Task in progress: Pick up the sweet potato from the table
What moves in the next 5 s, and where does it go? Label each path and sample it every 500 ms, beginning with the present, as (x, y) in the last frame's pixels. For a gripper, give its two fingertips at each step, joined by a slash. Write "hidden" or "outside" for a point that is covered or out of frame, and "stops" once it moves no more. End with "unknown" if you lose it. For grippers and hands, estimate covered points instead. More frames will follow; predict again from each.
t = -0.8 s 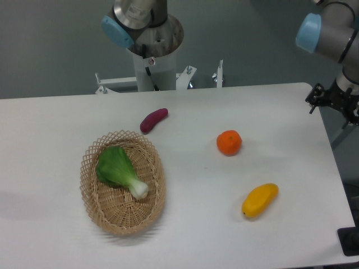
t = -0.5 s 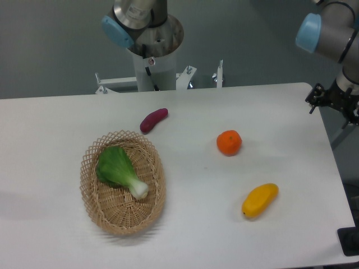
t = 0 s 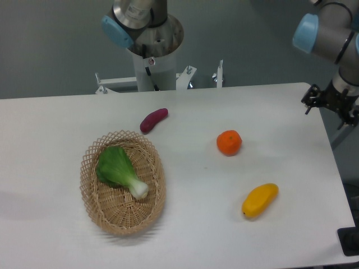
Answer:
purple sweet potato: (154, 120) (154, 120) (154, 120) (154, 120) (154, 120) (154, 120) (154, 120) (154, 120) (154, 120) (163, 121) (174, 122)
gripper: (340, 125)/(309, 111) (321, 126)/(292, 113) (273, 130)/(247, 115) (227, 133)/(203, 116) (186, 136)/(165, 117) (164, 128)/(144, 109) (159, 133)/(140, 115) (156, 137)/(138, 118) (153, 139)/(139, 124) (148, 135)/(146, 133) (152, 136)/(151, 134)

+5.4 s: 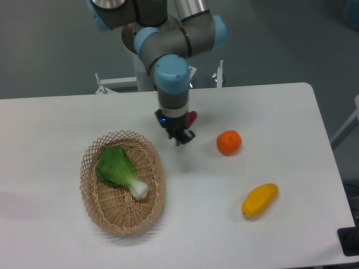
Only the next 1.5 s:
purple sweet potato: (183, 123) (221, 127) (258, 131) (279, 133)
gripper: (177, 140)/(176, 139) (221, 139)/(219, 139) (260, 140)/(258, 139) (284, 147)/(282, 146)

